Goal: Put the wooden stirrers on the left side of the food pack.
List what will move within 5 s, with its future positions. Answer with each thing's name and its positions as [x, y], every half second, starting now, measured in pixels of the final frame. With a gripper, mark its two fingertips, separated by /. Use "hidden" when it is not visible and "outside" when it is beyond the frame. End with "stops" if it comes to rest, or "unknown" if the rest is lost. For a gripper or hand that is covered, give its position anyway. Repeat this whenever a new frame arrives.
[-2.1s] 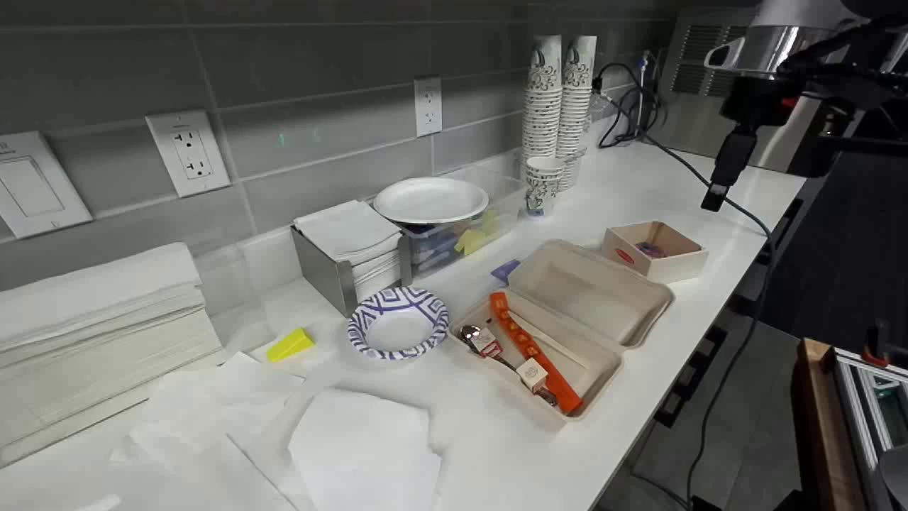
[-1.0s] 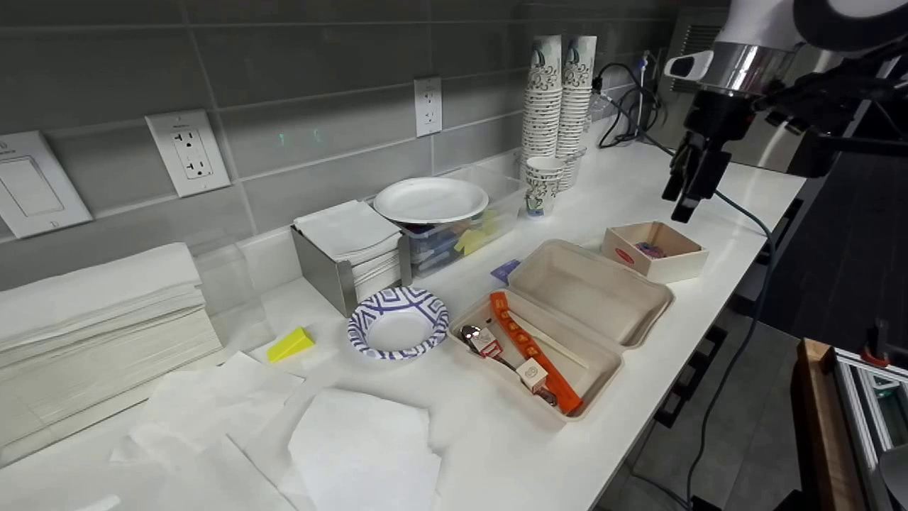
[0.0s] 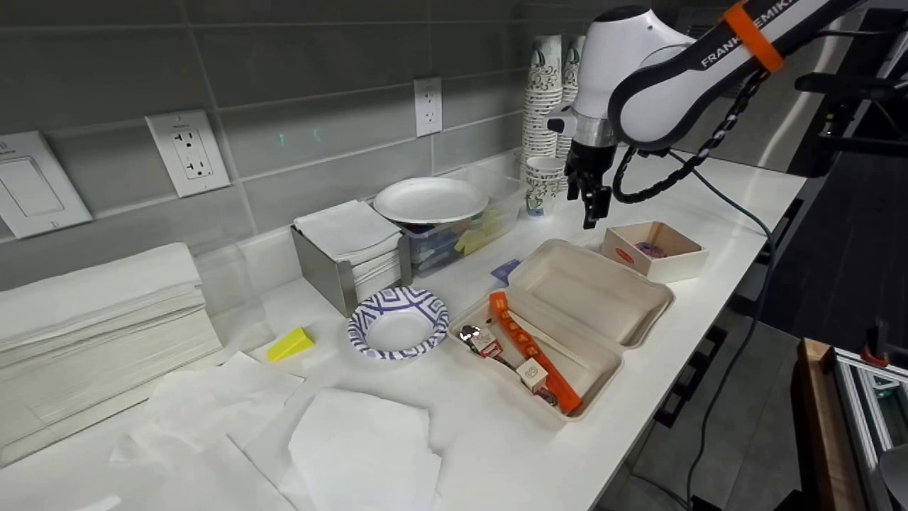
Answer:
thin wooden stirrer: [559, 243] [559, 243] [559, 243] [559, 243] [559, 243] [558, 242] [558, 241] [558, 241] [558, 241] [561, 234] [587, 216]
gripper: [572, 200]/[588, 227] [572, 210]/[593, 234] [557, 228]/[583, 250] [544, 235]/[571, 255] [542, 246]/[560, 260] [545, 249]/[548, 252] [547, 248]/[547, 248] [547, 247]/[549, 248] [546, 248]/[552, 252] [549, 245]/[551, 246] [569, 216]/[571, 217]

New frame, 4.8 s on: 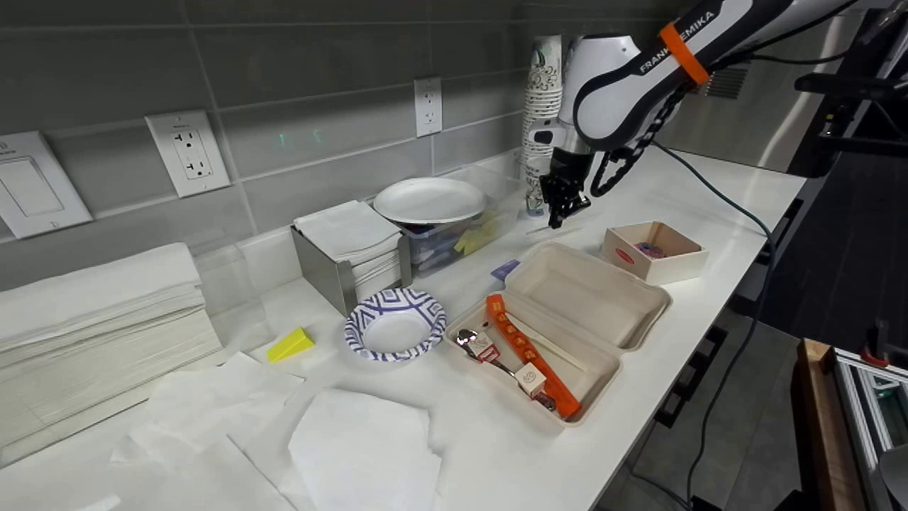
thin wooden stirrer: [566, 221] [619, 207] [636, 247] [650, 291] [610, 314] [568, 325] [547, 329] [558, 352] stops
gripper: [554, 226]/[556, 227] [605, 209]/[607, 210] [633, 248]/[636, 250] [619, 297]/[621, 299] [580, 302]/[581, 304] [535, 320]/[534, 322] [517, 319]/[516, 321] [515, 303]/[510, 320] [528, 213]/[514, 245] [532, 189]/[535, 220] [537, 186]/[548, 212]

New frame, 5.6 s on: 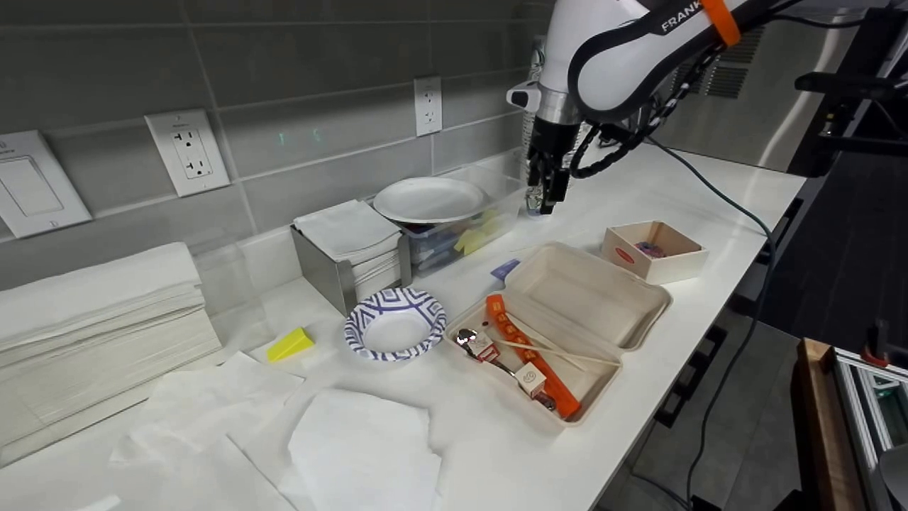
thin wooden stirrer: [550, 238] [550, 238] [550, 238] [550, 238] [550, 238] [550, 238] [552, 241] [553, 236] [569, 215] [596, 207] [614, 236]
gripper: [533, 186]/[546, 213] [536, 196]/[549, 221] [542, 205]/[554, 228] [545, 219]/[555, 236] [542, 236]/[551, 249] [536, 240]/[542, 250] [536, 244]/[538, 245] [540, 238]/[541, 240] [554, 219]/[556, 220] [583, 206]/[585, 207] [585, 238]/[586, 239]

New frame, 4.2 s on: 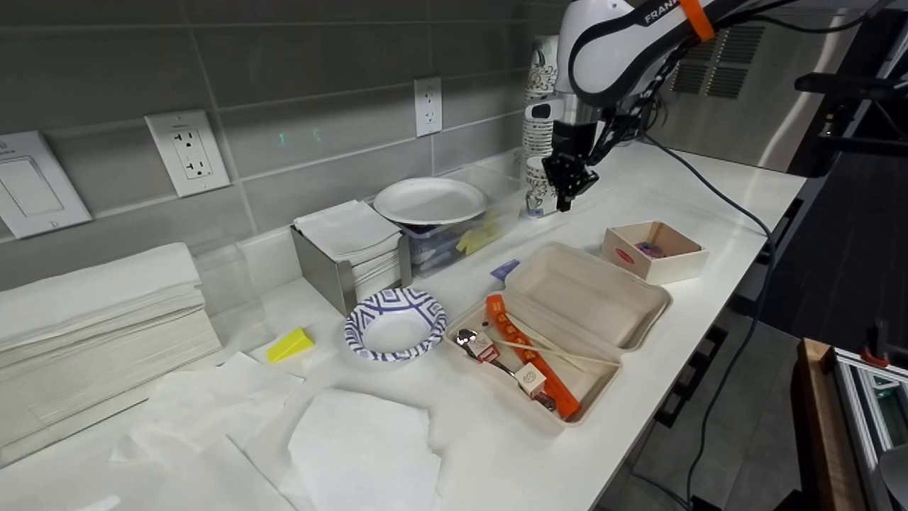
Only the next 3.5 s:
thin wooden stirrer: [579, 206] [607, 207] [619, 257] [563, 318] [545, 329] [538, 338] [553, 349] [553, 349]
gripper: [563, 209]/[565, 210] [589, 213]/[590, 214] [574, 262]/[575, 264] [524, 313]/[524, 316] [506, 321]/[505, 324] [502, 328]/[501, 331] [513, 295]/[505, 321] [554, 214]/[535, 245]

